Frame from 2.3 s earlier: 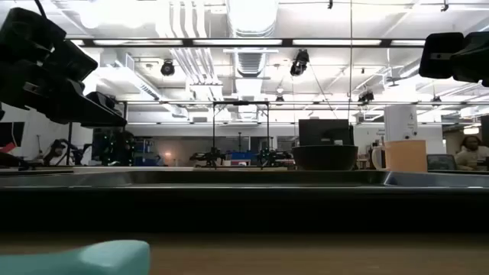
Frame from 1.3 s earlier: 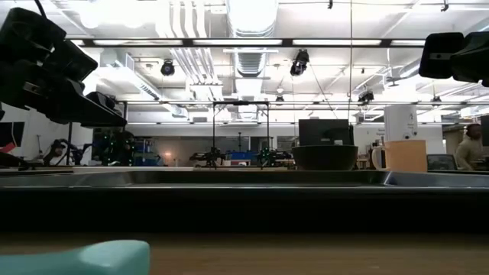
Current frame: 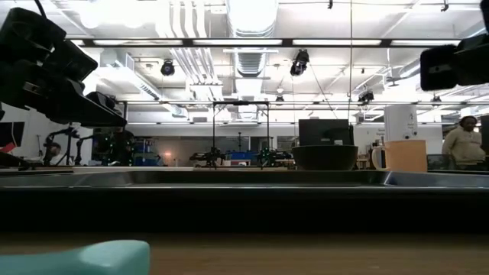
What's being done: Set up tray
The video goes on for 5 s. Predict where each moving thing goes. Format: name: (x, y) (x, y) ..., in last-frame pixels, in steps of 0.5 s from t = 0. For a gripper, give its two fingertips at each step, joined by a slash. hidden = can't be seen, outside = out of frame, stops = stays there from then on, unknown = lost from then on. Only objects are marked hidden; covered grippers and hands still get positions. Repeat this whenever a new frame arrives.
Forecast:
robot's right gripper: (453, 61)/(453, 61) (450, 36)/(450, 36) (438, 38)/(438, 38) (418, 49)/(418, 49) (415, 51)/(414, 52) (419, 50)/(411, 54) stops

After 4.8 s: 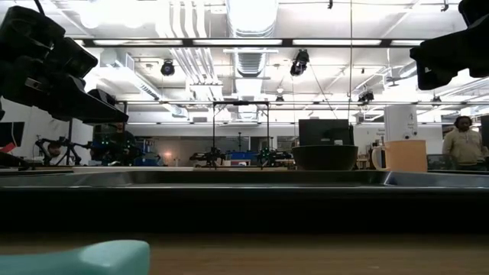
robot's left gripper: (121, 125)/(113, 122) (121, 125)/(113, 122) (121, 125)/(113, 122) (121, 125)/(113, 122) (121, 125)/(113, 122) (133, 95)/(126, 90) (137, 83)/(131, 76) (136, 85)/(130, 77) stops
robot's right gripper: (419, 49)/(411, 54) (418, 50)/(411, 54) (420, 49)/(410, 54) (418, 50)/(411, 54) (419, 49)/(410, 54) (399, 12)/(393, 21) (402, 30)/(407, 36) (404, 57)/(418, 54) (401, 108)/(416, 106) (416, 137)/(432, 135) (409, 150)/(425, 148)

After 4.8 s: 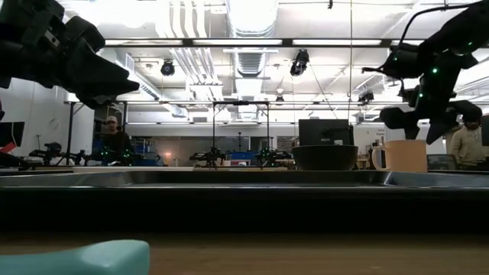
orange mug: (403, 157) (404, 156) (403, 135) (359, 73) (291, 14) (262, 33) (243, 41) (227, 41) (222, 41) (220, 54) (219, 55)
robot's left gripper: (135, 87)/(130, 79) (134, 88)/(129, 79) (136, 82)/(130, 73) (154, 40)/(148, 29) (202, 36)/(202, 32) (207, 24)/(208, 26) (209, 25)/(211, 28) (209, 28)/(211, 31) (210, 24)/(214, 26) (217, 25)/(221, 29) (217, 28)/(219, 31)
robot's right gripper: (410, 146)/(426, 144) (415, 157)/(422, 156) (416, 136)/(416, 136) (365, 87)/(365, 87) (287, 27)/(287, 27) (265, 55)/(265, 55) (248, 57)/(248, 57) (230, 60)/(230, 60) (229, 59)/(229, 59) (227, 70)/(227, 70) (227, 70)/(227, 70)

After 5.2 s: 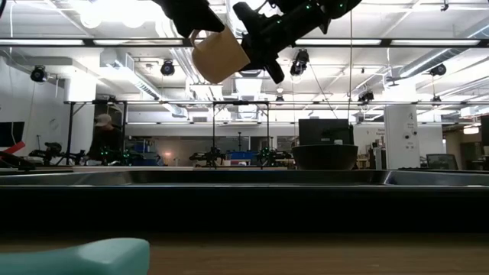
orange mug: (219, 54) (218, 52) (226, 50) (199, 87) (173, 123) (162, 129) (154, 135) (162, 144) (171, 151) stops
robot's left gripper: (216, 27)/(218, 30) (214, 27)/(215, 29) (212, 28)/(213, 30) (178, 59)/(179, 59) (151, 93)/(151, 93) (133, 101)/(133, 100) (127, 101)/(126, 100) (133, 116)/(133, 114) (138, 135)/(140, 133) (144, 80)/(146, 74) (135, 60)/(141, 60)
robot's right gripper: (228, 70)/(228, 70) (226, 67)/(226, 67) (247, 27)/(249, 36) outside (328, 33)/(325, 45) (329, 61)/(327, 71) (328, 58)/(326, 67) (327, 57)/(326, 66) (328, 56)/(326, 65) (327, 53)/(325, 63) (288, 34)/(291, 44)

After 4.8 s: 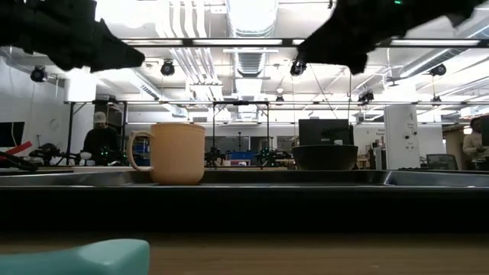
white plate: (133, 170) (133, 170) (133, 170) (133, 170) (133, 170) (133, 170) (133, 170) (133, 170) (146, 143) (167, 98) (203, 63)
robot's left gripper: (138, 61)/(142, 58) (137, 73)/(142, 77) (158, 71)/(164, 72) (145, 114)/(143, 114) (103, 148)/(99, 147) (108, 154)/(104, 154) (111, 162)/(107, 162) (112, 173)/(109, 174) (116, 171)/(116, 171) (150, 104)/(150, 104) (184, 41)/(184, 41)
robot's right gripper: (298, 52)/(301, 60) (291, 40)/(293, 52) (298, 57)/(299, 69) (300, 60)/(300, 70) (300, 60)/(300, 70) (300, 60)/(300, 70) (300, 60)/(300, 70) (300, 59)/(300, 69) (300, 60)/(300, 69) (313, 61)/(316, 69) (343, 54)/(346, 65)

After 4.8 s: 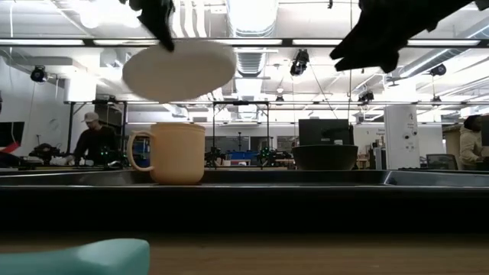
orange mug: (173, 154) (173, 154) (173, 154) (173, 154) (173, 154) (173, 154) (173, 154) (167, 154) (160, 154) (154, 154) (154, 154)
white plate: (180, 71) (238, 50) (266, 39) (258, 51) (265, 62) (266, 63) (276, 81) (265, 115) (254, 149) (248, 174) (258, 173)
robot's left gripper: (173, 53)/(173, 53) (217, 44)/(217, 44) (237, 24)/(237, 24) (232, 44)/(232, 44) (241, 50)/(241, 50) (240, 48)/(240, 48) (249, 60)/(249, 60) (233, 94)/(233, 94) (217, 114)/(217, 114) (200, 175)/(200, 176) (222, 146)/(216, 149)
robot's right gripper: (332, 58)/(335, 69) (343, 31)/(348, 40) (321, 53)/(331, 57) (301, 52)/(312, 58) (294, 54)/(304, 60) (289, 69)/(299, 74) (305, 33)/(315, 39) (316, 20)/(325, 28) (312, 27)/(322, 34) stops

